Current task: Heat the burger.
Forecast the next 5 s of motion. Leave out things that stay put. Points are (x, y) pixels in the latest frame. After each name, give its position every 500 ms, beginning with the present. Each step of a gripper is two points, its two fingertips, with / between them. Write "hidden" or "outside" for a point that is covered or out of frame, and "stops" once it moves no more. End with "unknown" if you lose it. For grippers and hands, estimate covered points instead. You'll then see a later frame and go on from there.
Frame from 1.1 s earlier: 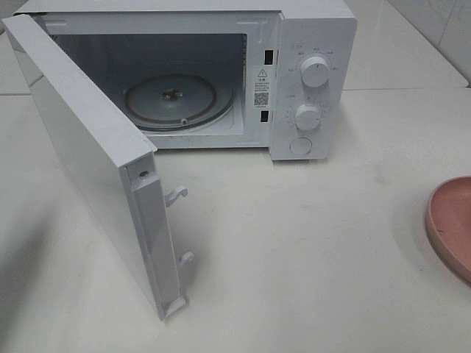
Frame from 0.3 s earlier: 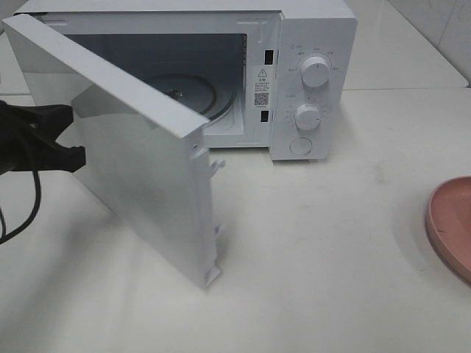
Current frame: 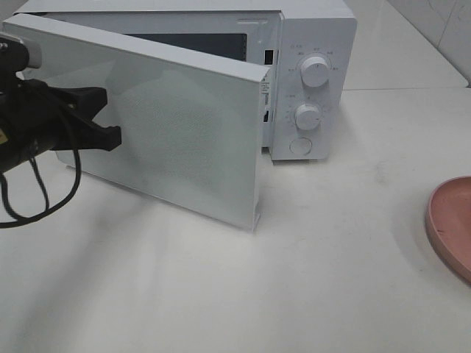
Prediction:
white microwave door: (144, 118) (151, 96) (151, 90) stops
black robot gripper: (120, 137)/(106, 96) (181, 96)/(157, 70) (229, 93)/(201, 70) (228, 85)/(199, 66) (221, 146)/(209, 124) (156, 207)/(149, 169) (85, 218)/(78, 169) outside outside outside outside

